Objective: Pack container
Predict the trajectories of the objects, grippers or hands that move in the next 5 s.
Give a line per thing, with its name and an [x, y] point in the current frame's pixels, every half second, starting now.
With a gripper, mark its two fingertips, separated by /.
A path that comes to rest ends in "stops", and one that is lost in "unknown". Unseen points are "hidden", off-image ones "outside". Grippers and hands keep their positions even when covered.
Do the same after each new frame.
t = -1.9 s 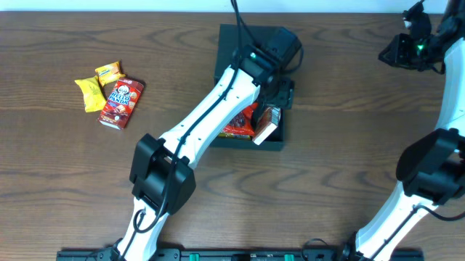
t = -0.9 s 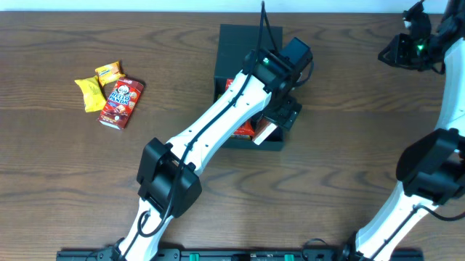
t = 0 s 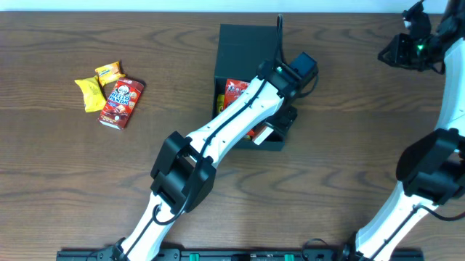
brown snack carton: [267, 125] [266, 121] [263, 116] [262, 97] [270, 82] [263, 91] [246, 100] [258, 94] [273, 103] [274, 97] [256, 104]
robot's left gripper: [258, 114]/[278, 127] [264, 116]/[275, 124] [265, 115]/[269, 118] [262, 88]/[266, 89] [263, 75]/[268, 74] [259, 90]/[263, 88] [231, 104]/[236, 104] [251, 98]/[255, 97] [267, 105]/[270, 103] [266, 99]/[268, 96] [251, 106]/[254, 103]

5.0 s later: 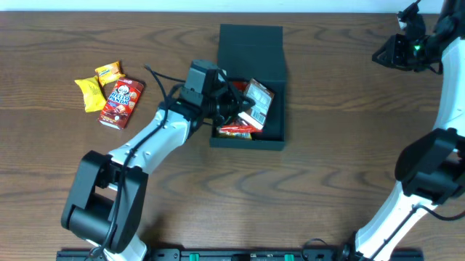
brown snack carton: [256, 104] [266, 108] [270, 111] [274, 113] [276, 115] [276, 115] [276, 115] [276, 115] [273, 115] [271, 115] [270, 115]
robot's left gripper: [251, 106]/[254, 103] [262, 110]/[265, 107] [252, 112]/[267, 99] [230, 89]/[240, 80] [179, 72]/[192, 64] [171, 72]/[187, 63] [170, 72]/[187, 63] stops
robot's right gripper: [373, 57]/[378, 58] [372, 57]/[377, 58] [368, 57]/[373, 58] [331, 60]/[331, 60] [291, 99]/[291, 99] [287, 114]/[287, 114] [281, 121]/[281, 121] [275, 117]/[275, 117] [270, 116]/[270, 116] [261, 117]/[261, 117] [256, 109]/[256, 109]

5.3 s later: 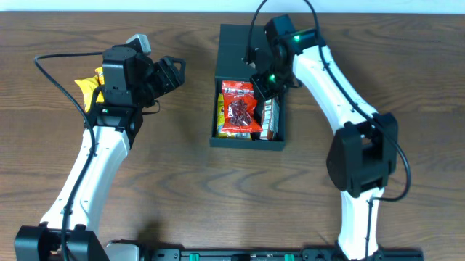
robot's left gripper: [166, 71]/[182, 62] [164, 73]/[181, 64] [163, 72]/[181, 64] [164, 75]/[181, 67] [164, 78]/[181, 69] [114, 74]/[151, 66] [98, 84]/[134, 92] [105, 96]/[136, 108] [106, 97]/[135, 106] [110, 101]/[139, 110] [115, 106]/[139, 109]
robot's right gripper: [256, 97]/[256, 97] [281, 114]/[281, 114] [273, 117]/[273, 117] [260, 120]/[260, 120] [260, 120]/[260, 120] [271, 59]/[275, 57] [295, 59]/[326, 51] [298, 65]/[329, 56] stops

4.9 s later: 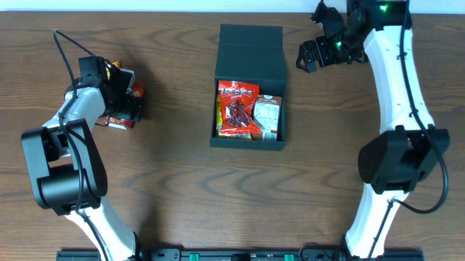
red Hello Panda carton: [126, 104] [137, 83] [184, 75] [233, 86] [254, 105] [268, 118] [268, 118] [268, 118] [268, 118] [267, 117] [266, 109]
robot's left gripper: [113, 105]/[141, 111] [119, 96]/[141, 96] [178, 68]/[199, 71] [245, 96]/[266, 101] [257, 113]/[277, 115] [254, 108]/[284, 108] [235, 98]/[236, 98] [189, 78]/[189, 77] [187, 69]/[188, 69] stops
robot's right gripper: [298, 65]/[329, 57] [298, 64]/[329, 56] [347, 57]/[379, 58] [380, 58]/[413, 63] [379, 57]/[412, 63] [378, 57]/[410, 63] [380, 63]/[380, 63] [280, 88]/[280, 88] [277, 143]/[277, 143] [273, 147]/[273, 147] [276, 140]/[276, 140]

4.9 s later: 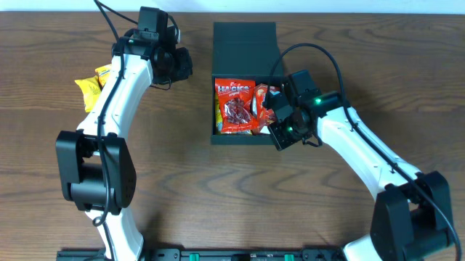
robot's left gripper: [186, 72]/[188, 72] [186, 72]/[188, 72] [186, 72]/[188, 72] [189, 72]/[191, 72] [225, 76]/[226, 76] [237, 104]/[238, 104] [233, 101]/[233, 101] [250, 97]/[250, 97] [249, 116]/[250, 116] [232, 119]/[232, 119] [203, 65]/[203, 66]
robot's right gripper: [275, 139]/[275, 139] [273, 118]/[273, 118] [270, 119]/[270, 119] [269, 125]/[269, 125] [293, 84]/[293, 84] [329, 75]/[329, 75] stops

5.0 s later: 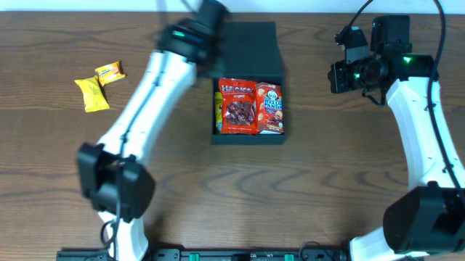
yellow snack packet: [92, 94] [92, 94] hidden [92, 94] [92, 94] [92, 94] [89, 96] [153, 64] [209, 81] [221, 87] [231, 94]
robot's left gripper: [203, 65]/[203, 66] [109, 71]/[110, 70] [90, 121]/[113, 109] [71, 100]/[100, 84] [79, 105]/[105, 91] [88, 100]/[97, 95] [87, 103]/[91, 101] [162, 66]/[166, 65] [237, 85]/[240, 84] [225, 93]/[226, 91] [220, 100]/[234, 85]
robot's right gripper: [329, 76]/[329, 76] [329, 76]/[329, 76] [329, 76]/[329, 76] [329, 78]/[329, 78] [329, 78]/[329, 78] [329, 78]/[329, 78] [329, 75]/[329, 75] [357, 70]/[357, 70] [369, 70]/[369, 70] [350, 71]/[350, 71] [330, 74]/[330, 74]

